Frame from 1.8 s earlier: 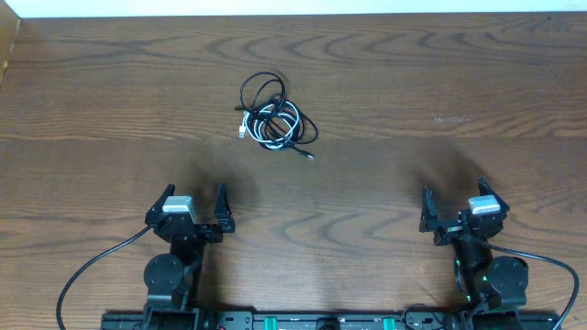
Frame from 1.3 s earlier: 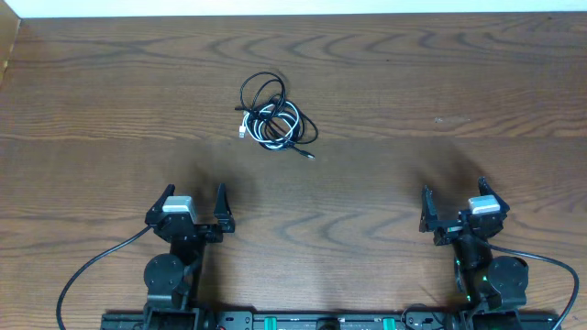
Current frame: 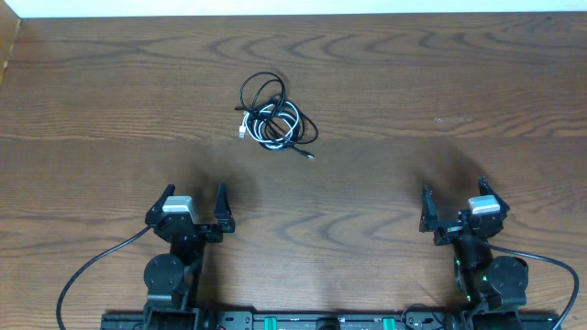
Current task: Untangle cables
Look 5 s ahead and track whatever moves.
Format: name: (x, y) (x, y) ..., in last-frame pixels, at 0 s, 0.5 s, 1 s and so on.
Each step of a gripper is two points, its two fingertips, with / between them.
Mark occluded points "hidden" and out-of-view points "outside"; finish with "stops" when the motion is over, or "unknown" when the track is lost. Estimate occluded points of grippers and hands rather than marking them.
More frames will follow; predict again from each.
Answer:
robot's left gripper: (175, 186)/(223, 187) (175, 186)/(223, 187) (175, 186)/(223, 187) (175, 186)/(223, 187) (175, 186)/(223, 187) (175, 186)/(223, 187) (175, 186)/(223, 187) (166, 182)/(216, 181) (118, 177)/(184, 175) (112, 149)/(181, 147) (178, 136)/(229, 137)

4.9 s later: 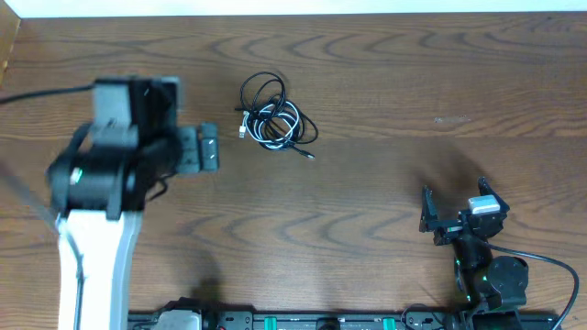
black cable: (276, 113) (276, 113) (276, 113) (273, 115) (270, 115) (270, 115) (260, 111) (252, 122) (270, 138) (272, 145) (271, 143)
white cable: (271, 126) (271, 126) (271, 126) (266, 125) (264, 125) (263, 126) (253, 123) (249, 134) (263, 146) (272, 151) (270, 150)
robot's left gripper: (163, 137)/(219, 138) (222, 122)/(224, 121) (239, 91)/(268, 86) (239, 93)/(271, 100) (221, 79)/(259, 88) (207, 96)/(242, 100) (230, 105)/(231, 105) (241, 111)/(243, 112) (288, 152)/(289, 152) (288, 163)/(307, 169) (279, 141)/(308, 151)

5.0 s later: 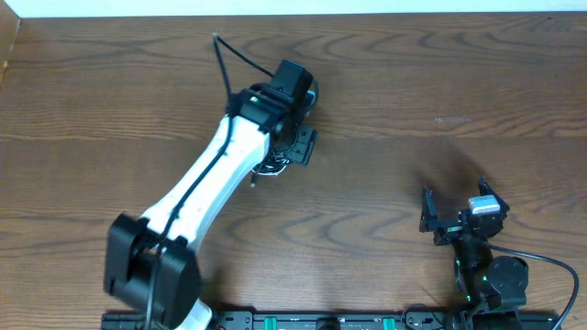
robot's left gripper: (279, 141)/(308, 151) (223, 128)/(253, 131) (218, 131)/(234, 132) (233, 130)/(247, 132) (236, 135)/(248, 136) (237, 132)/(247, 133) (239, 131)/(246, 132) (242, 136)/(245, 136) (242, 137)/(247, 138) (240, 134)/(249, 134) (222, 141)/(236, 140)

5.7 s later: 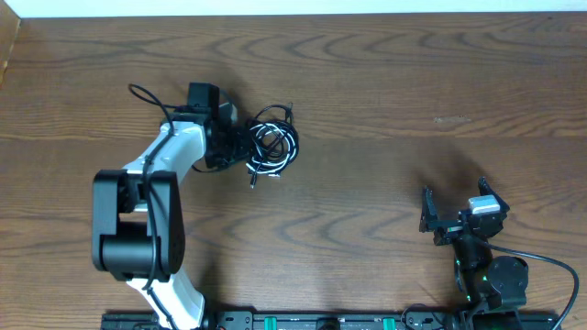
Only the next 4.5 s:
black cable: (271, 142) (261, 138) (247, 130) (254, 132) (271, 142) (288, 152) (295, 157) stops
white cable: (271, 150) (258, 148) (245, 139) hidden hidden hidden (280, 157) stops
robot's left gripper: (244, 157)/(256, 152) (251, 156)/(253, 156) (206, 108)/(208, 108) (234, 129)/(236, 130) (272, 143)/(282, 153) (282, 133)/(309, 150) (268, 139)/(282, 141) (291, 171)/(299, 173) (271, 130)/(286, 130) (264, 137)/(281, 137)

